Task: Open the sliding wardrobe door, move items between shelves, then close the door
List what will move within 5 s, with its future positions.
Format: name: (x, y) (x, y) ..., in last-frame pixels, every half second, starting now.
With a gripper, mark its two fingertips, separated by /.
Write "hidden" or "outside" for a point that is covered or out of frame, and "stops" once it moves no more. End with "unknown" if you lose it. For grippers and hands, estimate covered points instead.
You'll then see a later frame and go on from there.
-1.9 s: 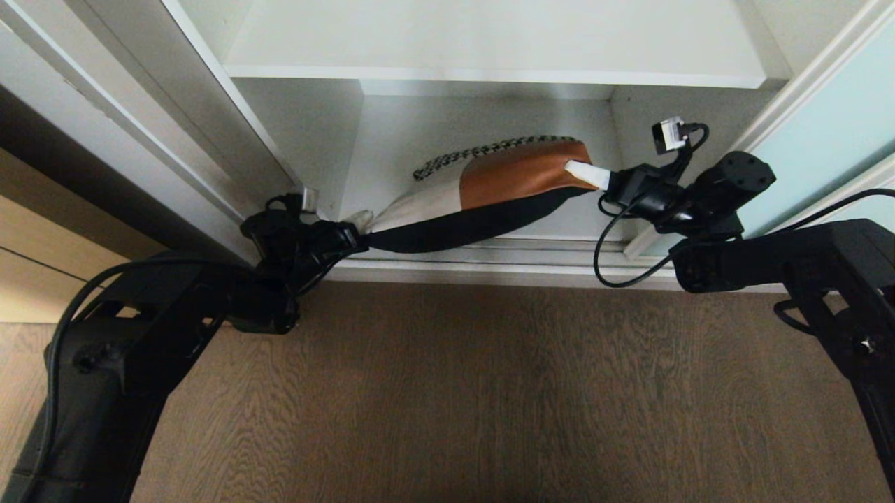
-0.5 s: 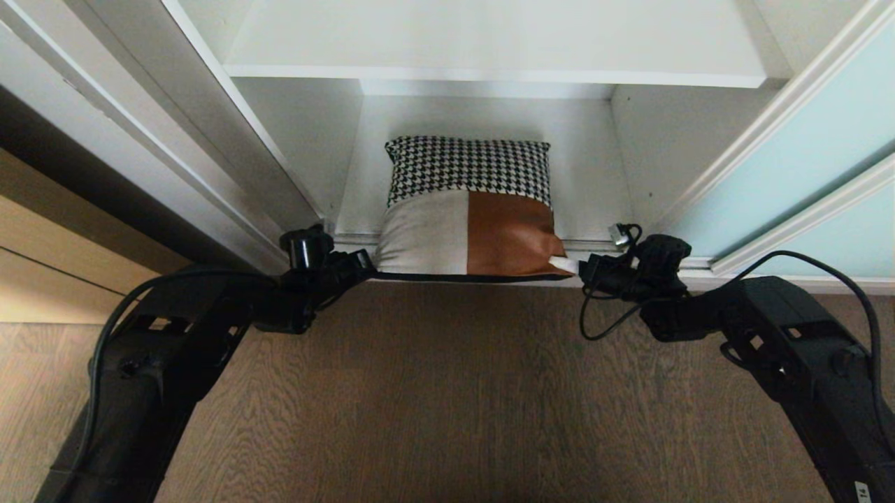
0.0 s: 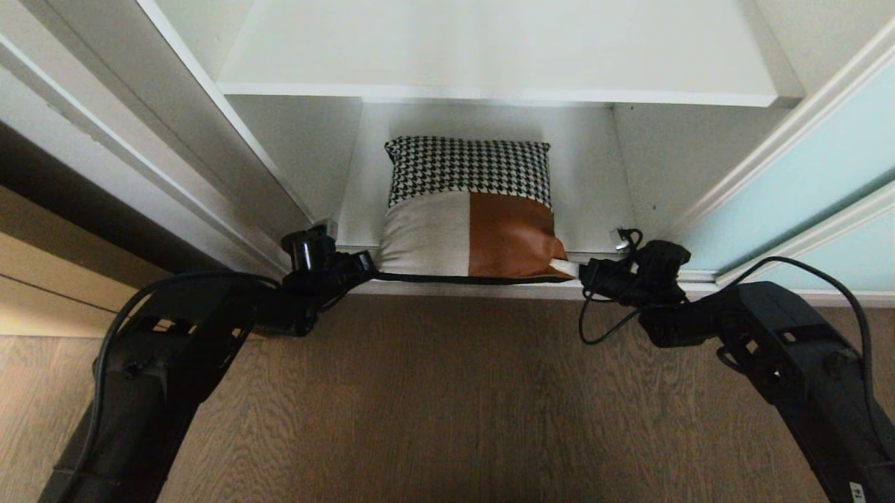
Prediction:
patchwork cushion: (470, 210) (470, 212) (469, 216) (469, 220) (468, 222) (468, 222) (468, 222) (468, 222) (468, 199) (467, 172) (466, 161)
light blue sliding wardrobe door: (840, 257) (860, 304) (865, 317) (868, 328) (870, 333) (870, 333) (870, 333) (870, 333) (860, 304) (845, 269) (836, 251)
robot's left gripper: (362, 252)/(363, 252) (362, 255)/(364, 255) (360, 264)/(361, 263) (359, 259)/(361, 259) (349, 256)/(372, 249) (350, 268)/(383, 257) (355, 286)/(375, 279) (363, 269)/(364, 269) (366, 276)/(366, 276) (367, 278)/(367, 278) (358, 278)/(358, 278)
robot's right gripper: (559, 256)/(560, 256) (559, 257)/(560, 258) (559, 258)/(559, 259) (558, 258)/(559, 259) (554, 261)/(561, 268) (556, 254)/(568, 261) (561, 256)/(568, 261) (563, 264)/(564, 264) (564, 267)/(565, 267) (564, 267)/(564, 267) (566, 274)/(567, 274)

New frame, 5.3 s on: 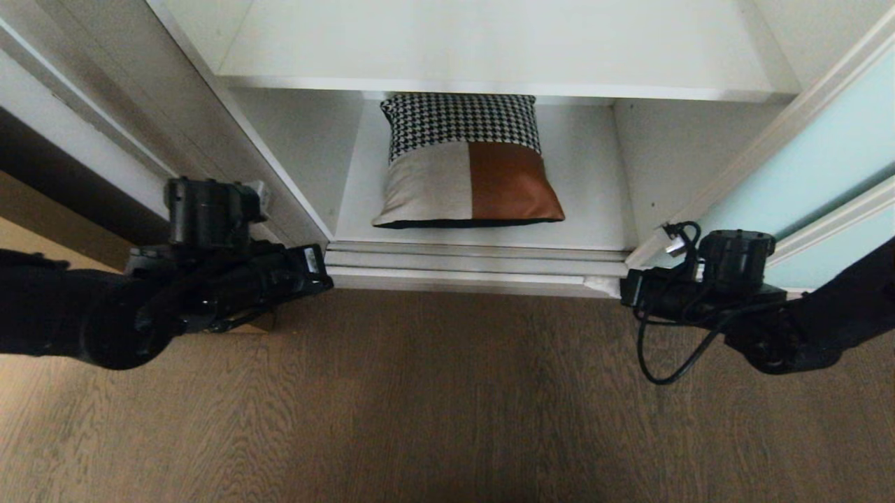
robot's left gripper: (314, 259)/(315, 259) (134, 256)/(135, 256) outside outside outside stops
robot's right gripper: (589, 275)/(589, 276) (665, 286)/(665, 286) (763, 323)/(764, 323) (873, 387)/(874, 387) outside outside stops

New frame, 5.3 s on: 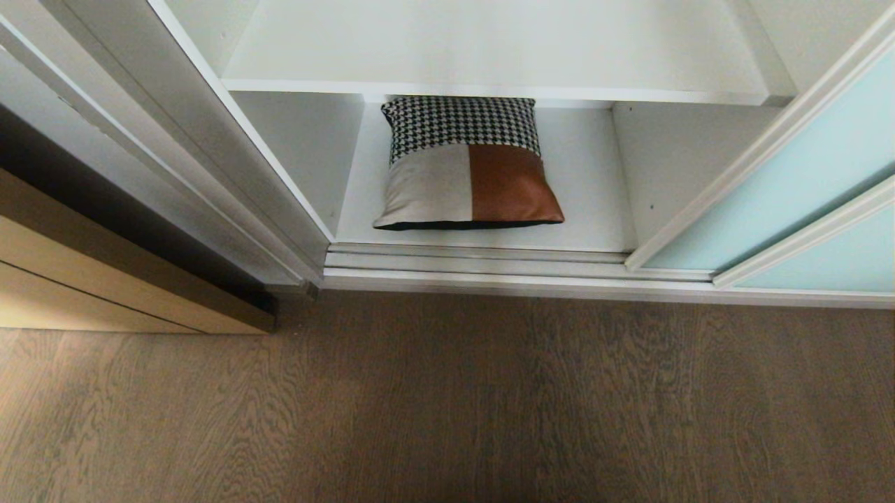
light blue sliding wardrobe door: (836, 251) (836, 251) (836, 251) (836, 251) (836, 251) (836, 251) (836, 251) (838, 252) (835, 248) (826, 234) (811, 205)

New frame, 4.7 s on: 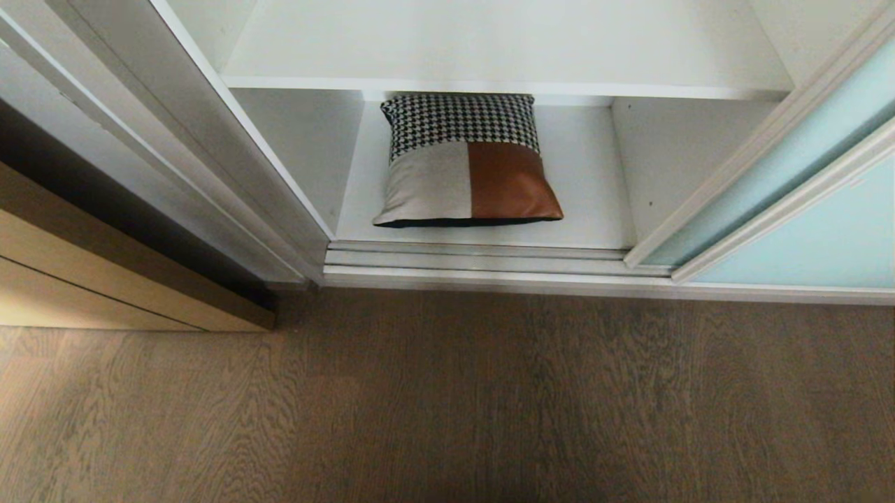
light blue sliding wardrobe door: (821, 225) (801, 188) (773, 162) (743, 148) (719, 141) (702, 138) (687, 136) stops

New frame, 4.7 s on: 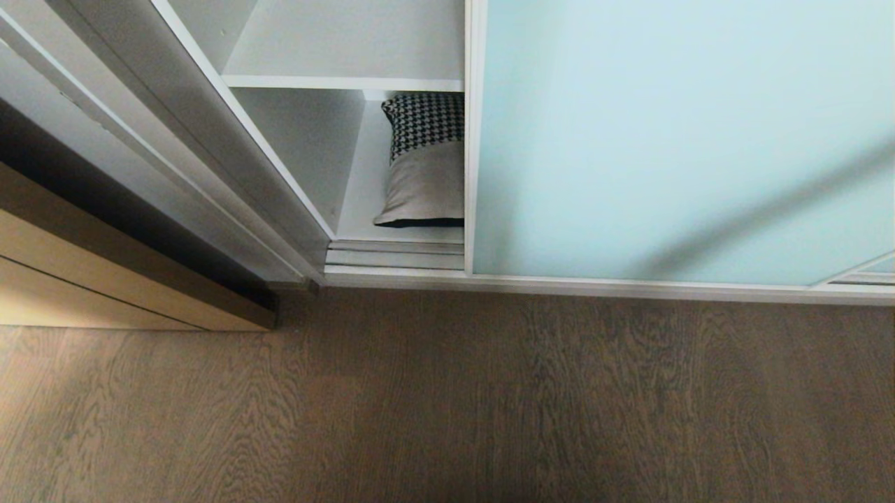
light blue sliding wardrobe door: (682, 136) (682, 136) (682, 136) (682, 136) (682, 136) (680, 136) (673, 135) (666, 133) stops

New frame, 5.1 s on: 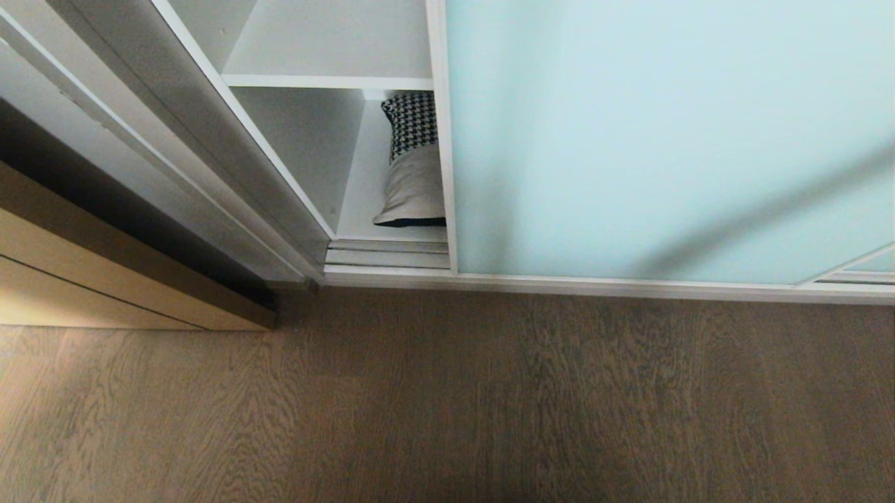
light blue sliding wardrobe door: (663, 133) (663, 133) (663, 133) (658, 132) (649, 130) (629, 128) (602, 126) (579, 123) (560, 121) (546, 119) (540, 119)

